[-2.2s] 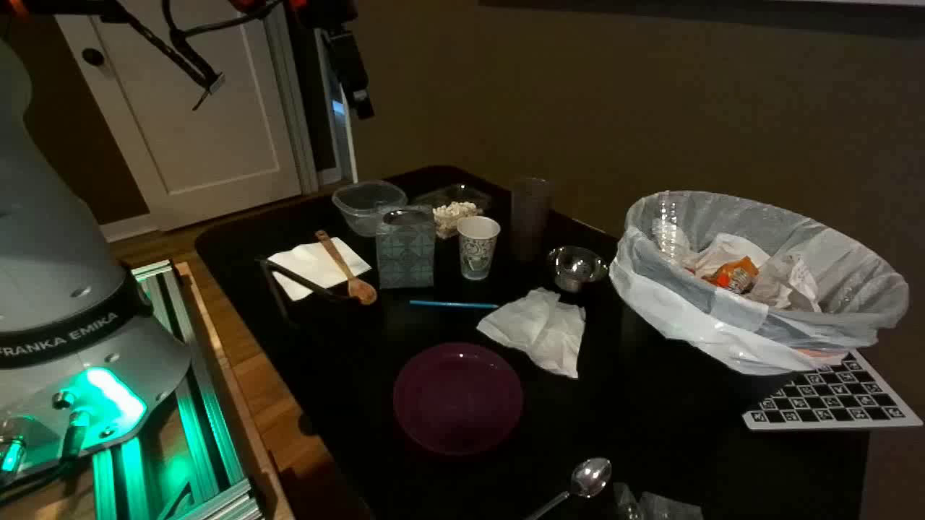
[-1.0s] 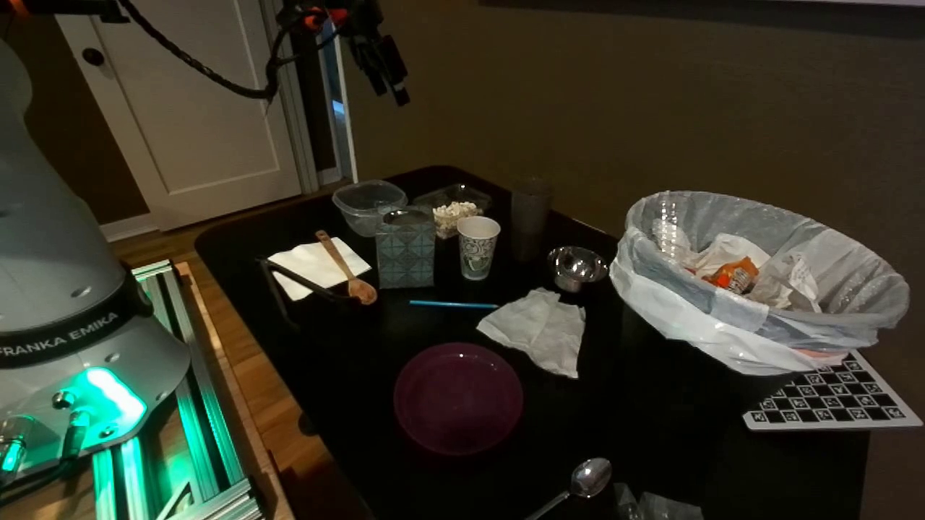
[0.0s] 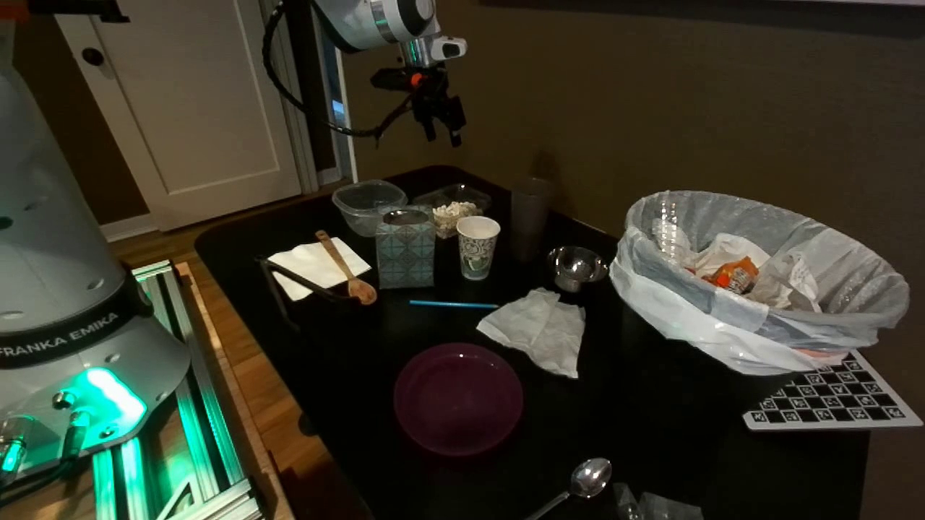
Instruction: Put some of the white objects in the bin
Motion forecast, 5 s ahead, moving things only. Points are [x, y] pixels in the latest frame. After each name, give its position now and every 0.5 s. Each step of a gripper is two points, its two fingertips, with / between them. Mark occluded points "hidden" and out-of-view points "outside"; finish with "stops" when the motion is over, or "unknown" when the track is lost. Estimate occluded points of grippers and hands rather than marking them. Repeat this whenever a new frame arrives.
small clump of white marshmallows: [461, 214] [461, 214] [461, 214] [461, 214] [461, 214] [461, 214] [461, 214] [461, 214] [461, 214] [461, 206] [462, 187]
gripper: [457, 143]/[433, 138] [458, 147]/[436, 142] [464, 171]/[444, 163] [471, 185]/[453, 175] [467, 192]/[452, 183] [471, 198]/[456, 189] [471, 204]/[458, 195] [468, 207]/[456, 200] [466, 207]/[458, 202] [462, 204]/[460, 203] [464, 185]/[462, 184]

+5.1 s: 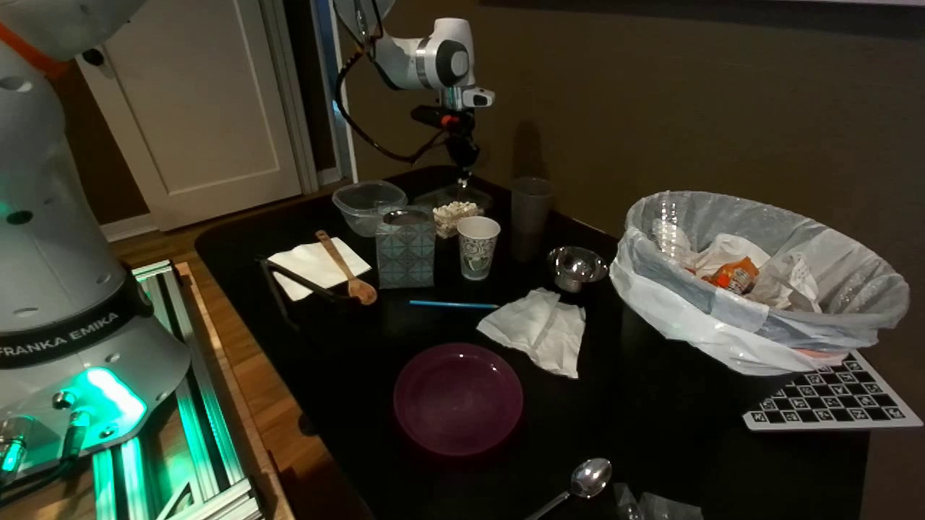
small clump of white marshmallows: [462, 182] [461, 161] [460, 146] [465, 145] [509, 131] [569, 105] [602, 102] [629, 105] [667, 124] [707, 148] [747, 172]
gripper: [464, 176]/[463, 176] [464, 148]/[462, 148] [461, 142]/[459, 142] [461, 140]/[460, 140] [511, 129]/[510, 129] [569, 100]/[569, 100] [595, 104]/[595, 103] [614, 105]/[615, 105] [707, 112]/[709, 111] [716, 158]/[718, 157] [743, 170]/[747, 167]

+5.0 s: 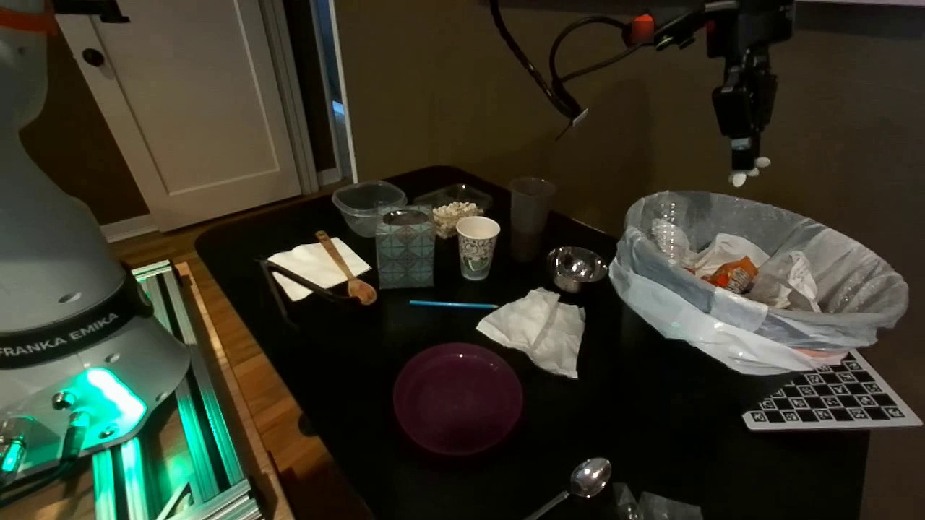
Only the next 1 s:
gripper: [743, 170]/[747, 167] [756, 166]/[773, 154] [717, 91]/[725, 90]

